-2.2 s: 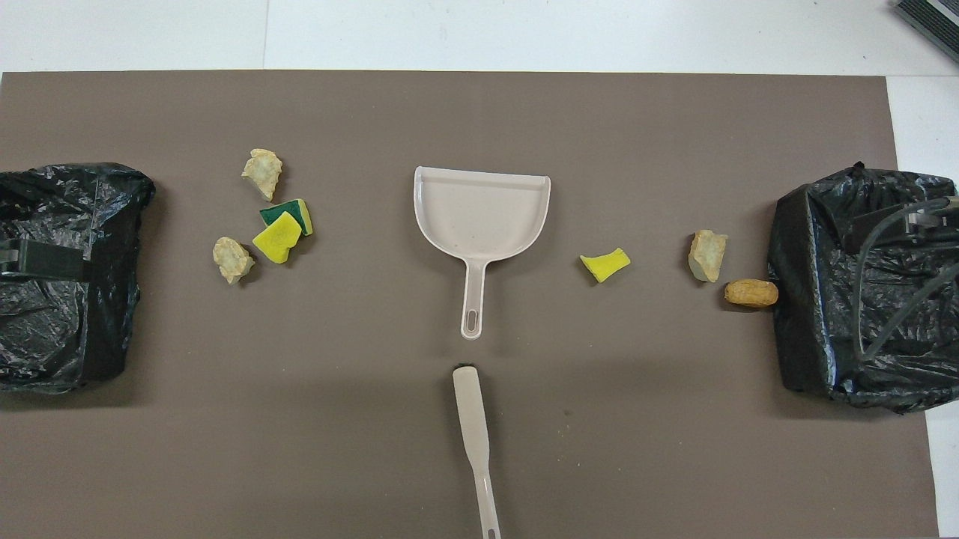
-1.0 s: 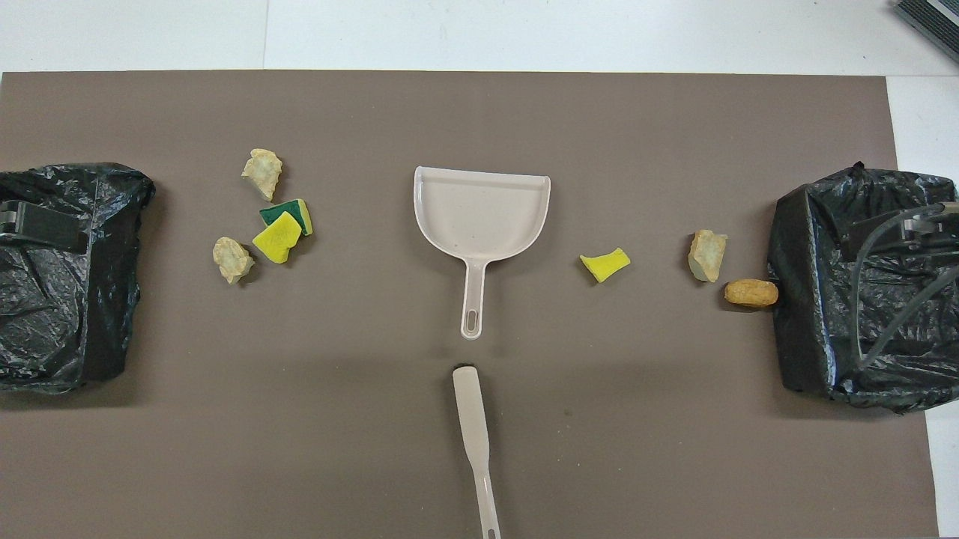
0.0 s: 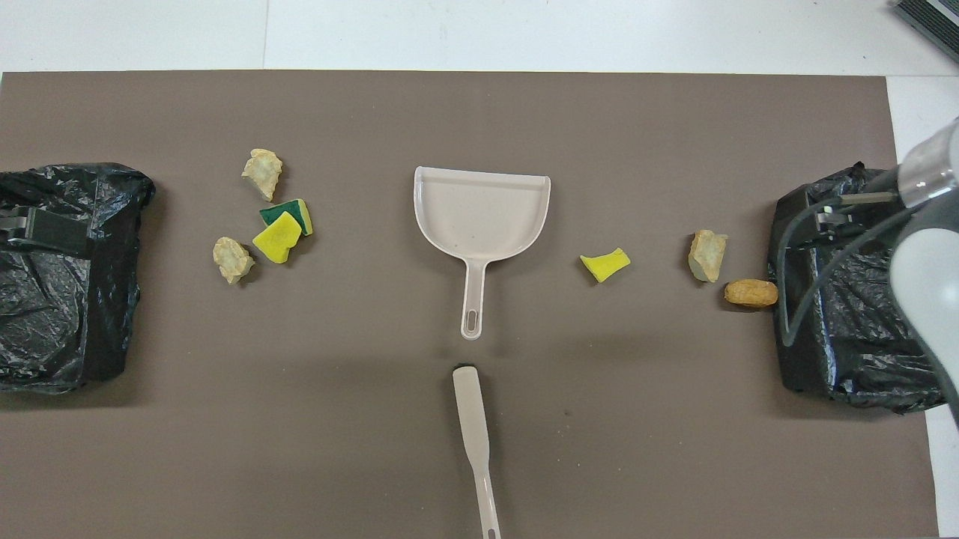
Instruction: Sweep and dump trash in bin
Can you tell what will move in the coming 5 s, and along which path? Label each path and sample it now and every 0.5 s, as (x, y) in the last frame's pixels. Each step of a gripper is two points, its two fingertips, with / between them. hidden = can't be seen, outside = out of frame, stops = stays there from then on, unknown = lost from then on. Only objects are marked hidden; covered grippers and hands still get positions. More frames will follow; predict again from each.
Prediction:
beige dustpan: (479, 226) (479, 226) (479, 226) (479, 226) (479, 226) (479, 227) (482, 228) (487, 212) (510, 198) (519, 216) (528, 241)
beige hand brush: (477, 448) (477, 448) (477, 448) (477, 448) (477, 448) (477, 448) (477, 448) (477, 448) (477, 448) (466, 454) (441, 438)
robot's left gripper: (80, 246)/outside (108, 280)/(19, 277) (195, 337)/(107, 333) (308, 413)/(225, 404) (379, 463)/(304, 452) (437, 509)/(366, 508) (487, 530)/outside (516, 517)/(458, 534) (511, 516)/(463, 530) (497, 522)/(480, 526) (477, 520)/(461, 526)
robot's right gripper: (856, 245)/(780, 247) (723, 225)/(656, 226) (608, 242)/(547, 238) (536, 271)/(478, 260) (513, 291)/(459, 281) (503, 305)/(464, 299) (490, 303)/(471, 300) (514, 282)/(495, 285) (570, 264)/(553, 273) (590, 263)/(577, 277) (631, 253)/(626, 272)

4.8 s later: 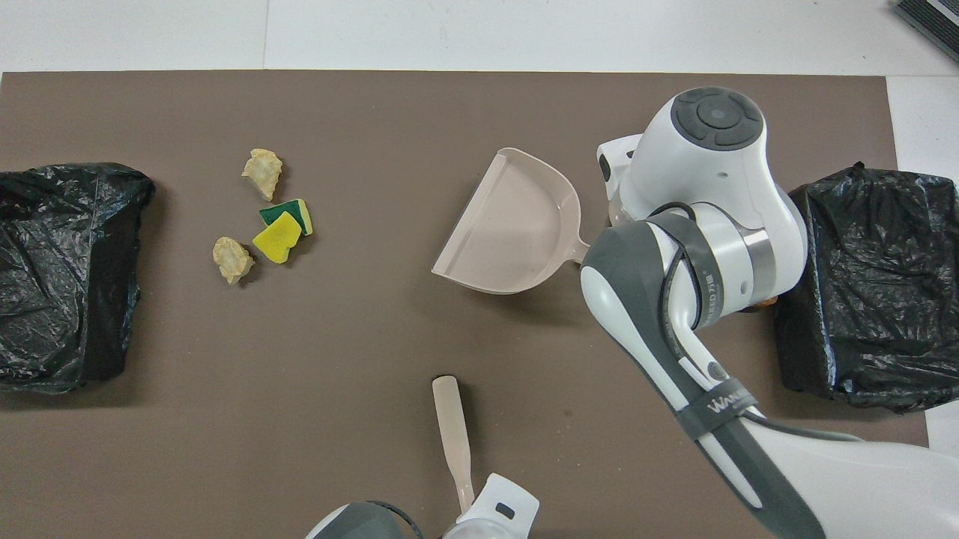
beige dustpan: (523, 229) (536, 263) (525, 280) (518, 277) (518, 277) (515, 277) (513, 277) (506, 279) stops
beige hand brush: (458, 458) (408, 400) (300, 305) (232, 271) (181, 255) (195, 255) (227, 244) (309, 258) (398, 299) (434, 316) (362, 290)
pale dumpling-like food piece: (262, 172) (262, 172) (262, 172) (262, 172) (262, 172) (262, 172) (268, 171) (327, 165) stops
pale food piece with orange stripe: (232, 259) (232, 259) (232, 259) hidden (232, 260) (229, 263) (244, 259) hidden (264, 259) (264, 259) hidden
green and yellow sponge piece: (288, 217) (288, 217) (288, 217) (288, 217) (288, 217) (288, 217) (293, 219) (352, 237) (432, 271) (474, 284) (477, 283)
yellow sponge piece: (277, 238) (277, 238) (277, 238) (277, 238) (277, 238) (277, 238) (283, 240) (342, 258) (431, 292) (468, 299) (462, 298)
robot's left gripper: (483, 531)/(467, 536) (439, 467)/(421, 473) (320, 368)/(301, 373) (217, 309)/(198, 311) (184, 316)/(166, 318) (197, 310)/(180, 313) (231, 298)/(215, 299) (307, 316)/(292, 315) (411, 362)/(395, 363) (451, 378)/(435, 381) (381, 347)/(364, 352)
robot's right gripper: (614, 259)/(605, 277) (629, 253)/(628, 274) (608, 261)/(609, 281) (598, 257)/(599, 277) (597, 257)/(598, 276) (594, 258)/(595, 277) (593, 258)/(593, 278) (585, 262)/(585, 281) stops

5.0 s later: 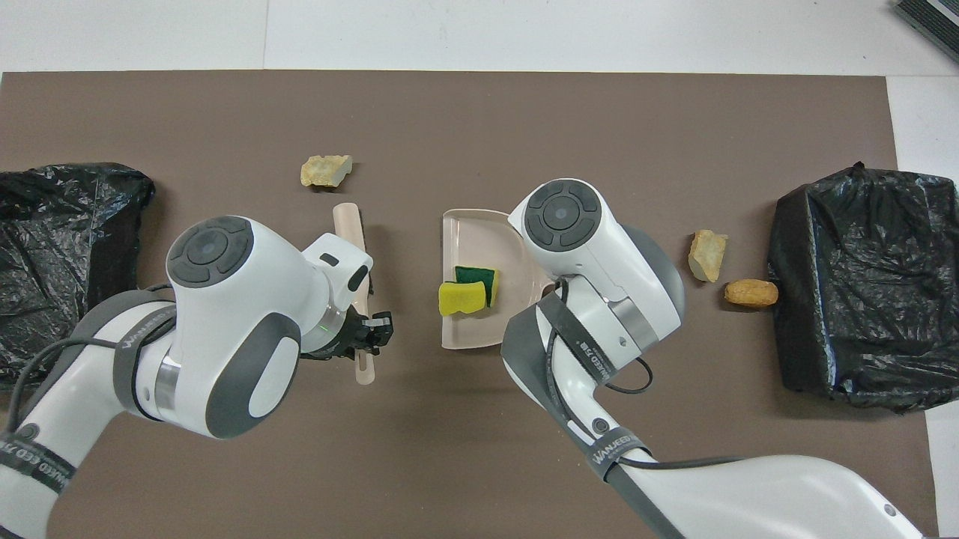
beige hand brush: (355, 287) (263, 267) (217, 269) (281, 283) (365, 296) (425, 314) (429, 314) (374, 273) (297, 211) (271, 185) (296, 197)
pale food piece with orange stripe: hidden (264, 259) (264, 259) (320, 263) (399, 270) (456, 281) (465, 284) stops
green and yellow sponge piece: (477, 283) (477, 283) (477, 283) (477, 283) (482, 284) (502, 289) (511, 290) stops
yellow sponge piece: (462, 298) (462, 298) (462, 298) (462, 298) (467, 299) (487, 305) (498, 307) stops
robot's left gripper: (374, 346)/(357, 351) (281, 321)/(264, 327) (222, 322)/(206, 327) (275, 339)/(258, 342) (373, 354)/(356, 356) (450, 377)/(434, 380) (453, 375)/(437, 379) (392, 333)/(374, 337) (284, 261)/(267, 261) (256, 240)/(240, 237) (265, 247)/(251, 241)

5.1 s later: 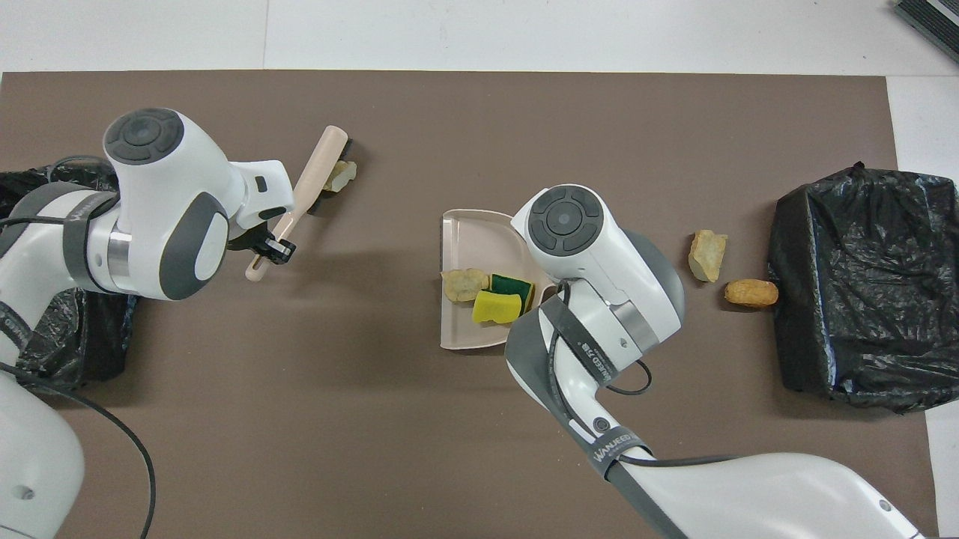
beige dustpan: (503, 279) (503, 279) (505, 279) (507, 274) (521, 255) (555, 236) (616, 235) (728, 249) (875, 280) (947, 292) (958, 292)
beige hand brush: (301, 199) (377, 257) (419, 292) (403, 287) (384, 300) (399, 366) (426, 437) (436, 447) (448, 450) stops
pale dumpling-like food piece: (336, 177) (411, 233) (457, 267) (465, 267) (478, 249) (509, 231) (566, 231) (671, 245) (821, 277) (869, 280) (872, 269)
pale food piece with orange stripe: (465, 284) (467, 286) (472, 295) (473, 297) (485, 280) (518, 263) (578, 264) (688, 280) (840, 313) (902, 316) (865, 297)
green and yellow sponge piece: (511, 290) (512, 290) (515, 291) (515, 288) (530, 271) (564, 253) (625, 251) (736, 265) (886, 294) hidden (958, 299)
yellow sponge piece: (498, 307) (500, 308) (504, 312) (504, 309) (518, 293) (553, 276) (618, 276) (734, 292) (887, 326) (952, 333) (950, 326)
robot's left gripper: (276, 255)/(262, 248) (353, 321)/(340, 314) (429, 366)/(414, 362) (386, 341)/(371, 342) (371, 356)/(355, 356) (412, 443)/(393, 443) (434, 528)/(415, 529) (448, 526)/(430, 528) (464, 527)/(448, 529) (468, 528)/(449, 530) (491, 522)/(436, 526)
robot's right gripper: (584, 267)/(584, 286) (584, 267)/(584, 286) (584, 267)/(584, 287) (589, 268)/(588, 287) (597, 251)/(595, 271) (637, 228)/(636, 249) (709, 220)/(709, 242) (831, 229)/(835, 252) outside outside outside

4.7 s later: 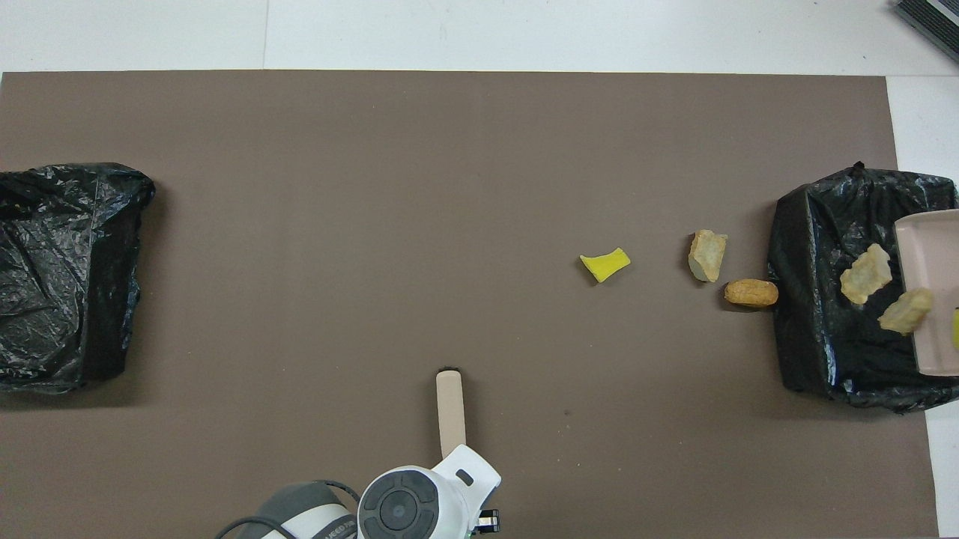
beige dustpan: (958, 290) (958, 293) (958, 282) (958, 270) (852, 262) (760, 236) (673, 208) (555, 203) (479, 214) (460, 217) (460, 217)
pale food piece with orange stripe: (907, 310) (841, 289) (841, 289) (841, 289) hidden (841, 289) hidden (841, 289) stops
green and yellow sponge piece: hidden (958, 299) (924, 273) hidden (932, 281) (929, 281) hidden (929, 281) stops
yellow sponge piece: (958, 329) (946, 323) (907, 306) (908, 308) (909, 308) (910, 308) hidden (910, 308) stops
robot's left gripper: (471, 527)/(445, 529) (505, 508)/(444, 513) (467, 420)/(402, 430) (319, 325)/(246, 331) (170, 260)/(85, 267) (149, 251)/(60, 257) (135, 252)/(44, 254) (117, 252)/(25, 255) (117, 252)/(25, 255) (108, 255)/(15, 259) (108, 255)/(16, 259)
robot's right gripper: outside outside outside outside outside (883, 277)/(865, 297) (737, 287)/(715, 296) (581, 282)/(559, 284) (484, 286)/(464, 284) (473, 281)/(433, 277) (483, 277)/(423, 270)

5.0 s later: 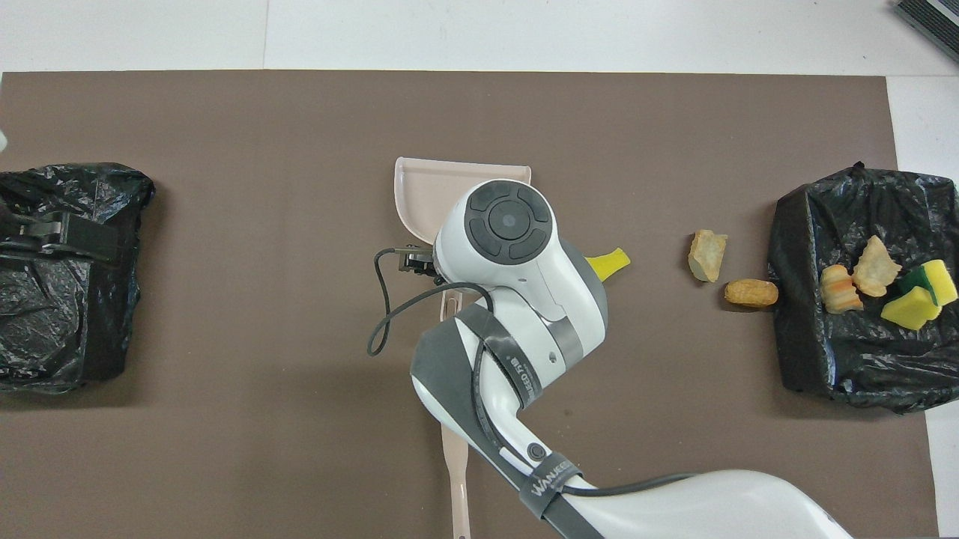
beige dustpan: (460, 217) (460, 217) (460, 217) (460, 217) (460, 217) (460, 217) (460, 217) (460, 217) (455, 215) (440, 207) (449, 234)
beige hand brush: (456, 451) (456, 451) (456, 451) (456, 451) (456, 451) (456, 451) (456, 451) (462, 451) (492, 444) (557, 408) (656, 345)
robot's left gripper: (108, 255)/(16, 259) (113, 262)/(21, 265) (147, 256)/(56, 258) (287, 230)/(210, 227) (402, 242)/(336, 240) (483, 302)/(425, 301) (485, 309)/(429, 311) (477, 307)/(434, 308) (458, 301)/(439, 301) (426, 290)/(407, 287) (389, 313)/(371, 301)
robot's right gripper: (483, 275)/(423, 268) (493, 341)/(431, 337) (498, 422)/(436, 421) (501, 477)/(442, 477) (492, 492)/(439, 493) (477, 505)/(437, 505) (470, 509)/(441, 509) (470, 513)/(454, 513) (495, 498)/(479, 496) (563, 465)/(546, 463) (661, 393)/(644, 393)

